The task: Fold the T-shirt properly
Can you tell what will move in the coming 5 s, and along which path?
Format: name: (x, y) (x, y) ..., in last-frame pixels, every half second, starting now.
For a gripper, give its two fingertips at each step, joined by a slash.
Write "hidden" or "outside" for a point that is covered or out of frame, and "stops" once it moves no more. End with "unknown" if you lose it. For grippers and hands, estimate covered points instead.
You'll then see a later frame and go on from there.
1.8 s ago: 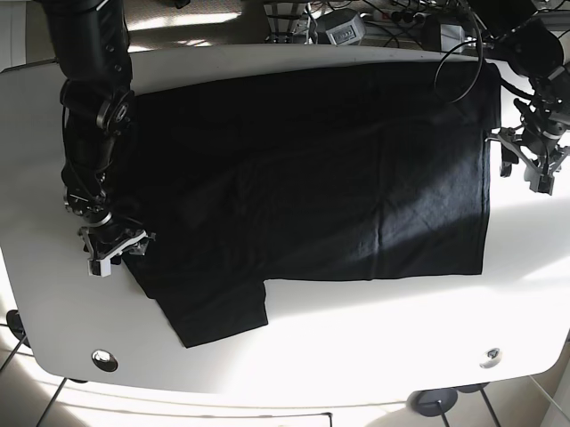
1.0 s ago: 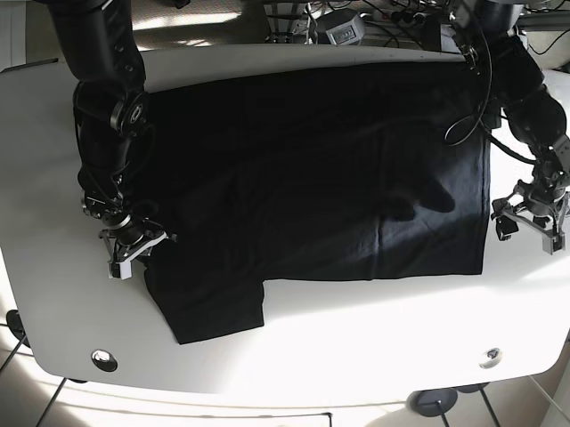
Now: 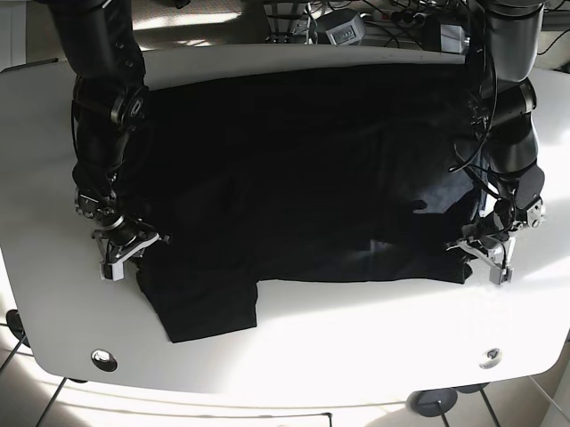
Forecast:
black T-shirt: (285, 188) (291, 174) (291, 155) (282, 140) (283, 139) (284, 138) (289, 136) (292, 133) (290, 133) (285, 141) (288, 182)
robot's left gripper: (464, 262)/(463, 262) (483, 271)/(482, 271) (488, 200)/(487, 200) (509, 186)/(485, 181) (496, 168)/(472, 165) (498, 157)/(474, 154) (494, 154)/(471, 152) (494, 156)/(471, 153) (496, 180)/(472, 172) (471, 155)/(449, 150) (503, 194)/(481, 192)
robot's right gripper: (150, 266)/(148, 266) (125, 269)/(123, 269) (116, 203)/(113, 203) (128, 193)/(80, 198) (160, 233)/(122, 233) (181, 226)/(168, 227) (132, 207)/(129, 207) (121, 149)/(108, 152) (139, 159)/(94, 166) (165, 145)/(159, 146) (167, 188)/(162, 189)

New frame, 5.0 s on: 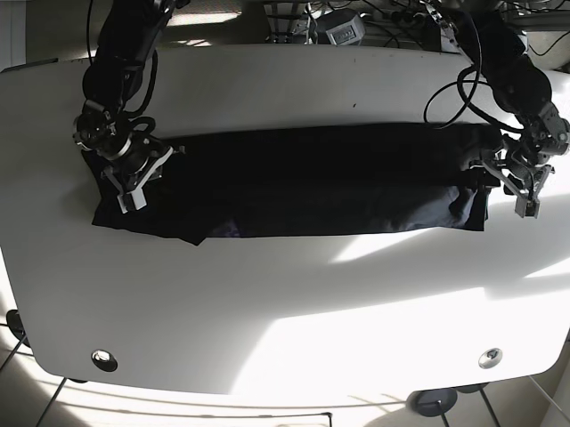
black T-shirt: (288, 182) (288, 182) (277, 183) (260, 185) (243, 187) (236, 188) (237, 189) (238, 189) (239, 189) (253, 190) (275, 193)
robot's left gripper: (503, 194)/(481, 192) (516, 164)/(494, 174) (481, 187)/(461, 193) (450, 213)/(446, 211) (324, 208)/(319, 207) (300, 216)/(283, 211) (299, 251)/(273, 240) (357, 213)/(354, 212) (352, 187)/(351, 186) (353, 183)/(352, 183) (345, 185)/(345, 185)
robot's right gripper: (167, 188)/(162, 189) (166, 186)/(160, 187) (166, 186)/(161, 187) (165, 186)/(160, 187) (166, 186)/(161, 187) (165, 186)/(160, 187) (167, 191)/(162, 192) (101, 204)/(71, 194) (124, 191)/(100, 179) (134, 186)/(131, 185) (149, 207)/(144, 208)

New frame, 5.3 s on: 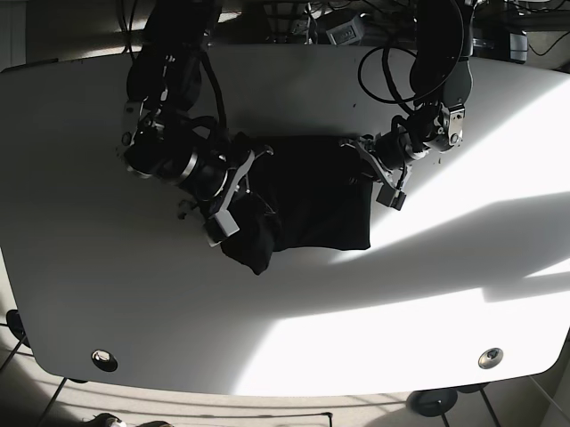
black T-shirt: (290, 195) (300, 196) (301, 196) (304, 194) (305, 193) (304, 193) (299, 195) (297, 196) (302, 193) (304, 198) (305, 204)
robot's left gripper: (344, 186)/(343, 186) (343, 185)/(343, 185) (345, 203)/(345, 203) (453, 200)/(453, 200) (370, 227)/(369, 226) (347, 258)/(347, 257) (362, 244)/(361, 244) (357, 212)/(356, 212) (365, 184)/(365, 184) (359, 142)/(359, 142) (379, 191)/(379, 191)
robot's right gripper: (265, 213)/(260, 216) (319, 213)/(315, 215) (321, 222)/(285, 241) (337, 179)/(307, 195) (320, 200)/(311, 206) (259, 245)/(252, 247) (243, 245)/(235, 246) (242, 268)/(234, 270) (214, 248)/(207, 249) (234, 256)/(226, 258) (238, 237)/(230, 240)

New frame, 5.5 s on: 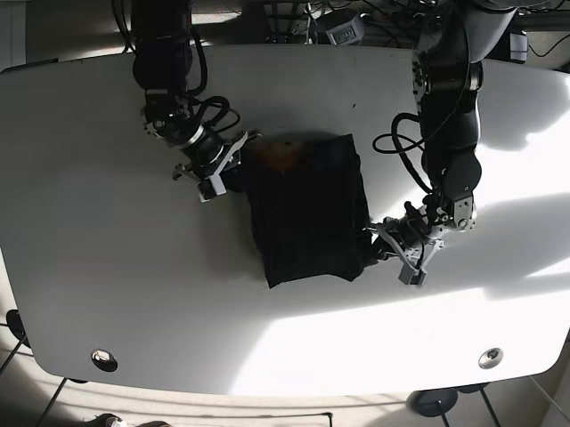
black T-shirt: (306, 209) (324, 207) (326, 207) (354, 203) (445, 183) (536, 162) (554, 158) stops
robot's left gripper: (379, 258)/(379, 258) (403, 285)/(394, 282) (346, 262)/(312, 254) (405, 220)/(376, 206) (568, 176)/(543, 167) (561, 211)/(532, 201) (442, 215)/(408, 208) (414, 40)/(380, 34) outside outside (386, 12)/(364, 12)
robot's right gripper: (247, 189)/(238, 193) (271, 181)/(262, 186) (219, 203)/(210, 206) (214, 207)/(205, 209) (214, 209)/(205, 212) (202, 195)/(193, 198) (141, 155)/(132, 156) (134, 51)/(125, 51) outside (202, 7)/(195, 8) (197, 22)/(190, 23)

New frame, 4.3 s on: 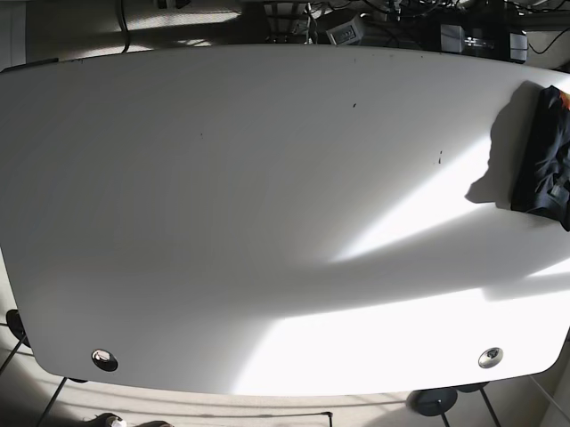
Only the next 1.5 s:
robot's left gripper: outside (398, 17)/(376, 17) (388, 15)/(366, 15) (389, 15)/(367, 15)
robot's right gripper: outside (196, 19)/(189, 19) (198, 24)/(191, 25) (200, 26)/(193, 26)

